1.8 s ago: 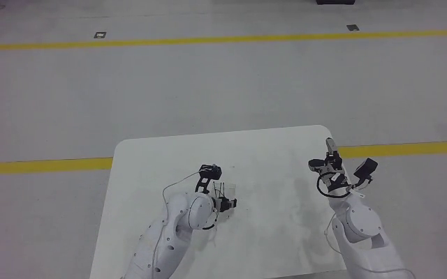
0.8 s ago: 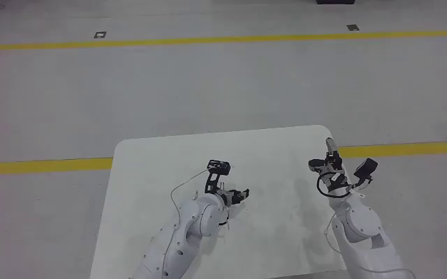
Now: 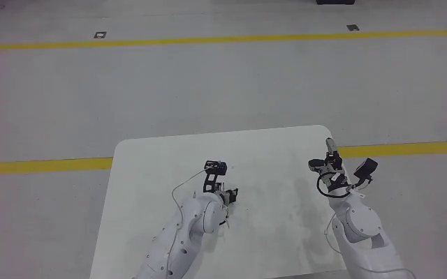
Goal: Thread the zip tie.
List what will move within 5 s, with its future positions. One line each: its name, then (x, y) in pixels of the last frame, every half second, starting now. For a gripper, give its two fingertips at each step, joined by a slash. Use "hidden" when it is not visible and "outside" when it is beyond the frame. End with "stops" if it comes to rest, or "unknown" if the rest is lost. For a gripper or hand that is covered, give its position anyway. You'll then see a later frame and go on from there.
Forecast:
black zip tie: (220, 195) (220, 195) (220, 195) (220, 195) (220, 195) (221, 195) (227, 195) (232, 196) (241, 198) (241, 201) (238, 202)
robot's left gripper: (216, 189)/(239, 192) (226, 193)/(228, 194) (224, 192)/(227, 192) (223, 192)/(228, 192) (221, 192)/(229, 193) (222, 192)/(226, 192) (227, 192)/(227, 192) (233, 192)/(233, 192) (241, 195)/(241, 195) (243, 199)/(243, 199) (241, 200)/(241, 200)

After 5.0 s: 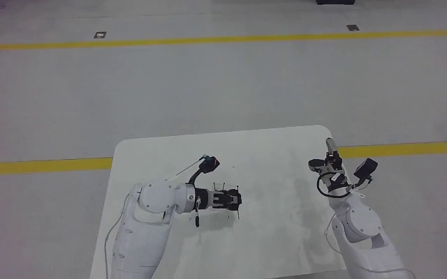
black zip tie: (238, 202) (223, 193) (214, 192) (204, 190) (191, 186) (187, 185) (196, 188) (209, 182) (211, 177) (213, 173) (216, 171)
robot's left gripper: (241, 200)/(241, 200) (226, 190)/(227, 190) (218, 193)/(218, 193) (200, 185)/(200, 184) (198, 185)/(199, 185) (181, 181)/(181, 181) (203, 184)/(203, 184) (213, 178)/(213, 178) (217, 171)/(217, 171) (223, 167)/(223, 167) (223, 167)/(223, 167)
robot's right gripper: (330, 138)/(313, 162) (330, 138)/(313, 162) (330, 138)/(313, 162) (330, 138)/(313, 162) (264, 154)/(273, 168) stops

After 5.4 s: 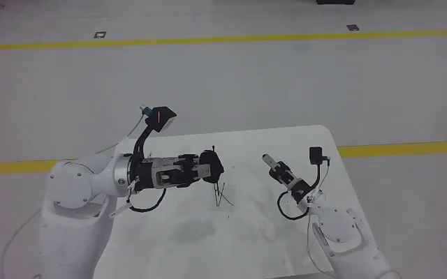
black zip tie: (216, 171) (216, 171) (220, 172) (223, 172) (214, 174) (214, 174) (205, 176) (194, 179) (184, 182) (182, 187) (182, 187)
robot's left gripper: (223, 167)/(223, 167) (223, 167)/(223, 167) (237, 169)/(238, 169) (235, 169)/(235, 169) (220, 171)/(220, 171) (220, 171)/(220, 171) (220, 171)/(220, 171) (217, 169)/(217, 169) (186, 180)/(186, 180) (186, 183)/(186, 184) (186, 183)/(186, 184)
robot's right gripper: (264, 156)/(274, 168) (264, 156)/(274, 168) (264, 156)/(274, 168) (264, 156)/(274, 168) (264, 156)/(274, 168) (264, 156)/(274, 168) (240, 162)/(258, 165) (222, 174)/(245, 174) (222, 174)/(245, 174) (215, 185)/(241, 181) (210, 187)/(241, 188)

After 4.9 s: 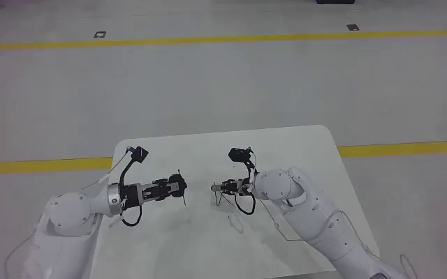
robot's right gripper: (210, 188)/(240, 189) (208, 187)/(237, 188) (199, 185)/(228, 191) (203, 185)/(231, 191) (203, 184)/(231, 191) (210, 186)/(224, 189) (214, 187)/(225, 189) (214, 187)/(223, 189) (217, 189)/(223, 190) stops

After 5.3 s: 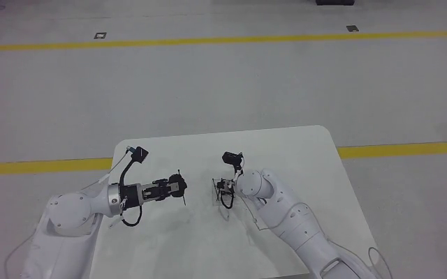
black zip tie: (182, 187) (182, 187) (182, 187) (182, 187) (182, 187) (182, 187) (182, 187) (182, 187) (190, 191) (198, 196) (203, 200)
black zip tie: (219, 190) (218, 190) (226, 188) (237, 183) (242, 180) (258, 173) (267, 163) (264, 153) (256, 157) (248, 160) (234, 163)
robot's left gripper: (186, 183)/(186, 184) (186, 183)/(186, 184) (186, 183)/(186, 184) (186, 183)/(186, 184) (186, 183)/(186, 184) (186, 183)/(186, 184) (186, 183)/(186, 184) (186, 183)/(186, 184) (201, 197)/(201, 197) (203, 196)/(204, 196) (208, 198)/(209, 198)
robot's right gripper: (218, 189)/(219, 190) (219, 189)/(219, 189) (225, 187)/(225, 187) (233, 182)/(233, 182) (241, 176)/(242, 177) (257, 168)/(257, 168) (265, 154)/(265, 154) (261, 149)/(261, 149) (254, 150)/(254, 150) (241, 158)/(241, 158) (228, 159)/(229, 159)

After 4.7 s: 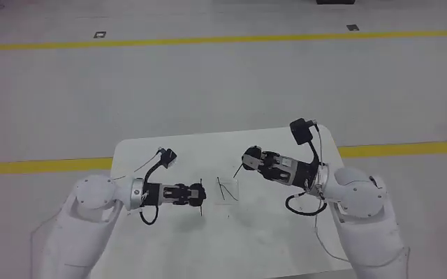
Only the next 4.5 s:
black zip tie: (244, 162) (227, 165) (221, 170) (222, 165) (217, 165) (213, 166) stops
robot's right gripper: (241, 158)/(241, 158) (222, 162)/(222, 161) (216, 168)/(216, 167) (217, 162)/(217, 161) (215, 162)/(216, 162) (207, 164)/(207, 163) stops

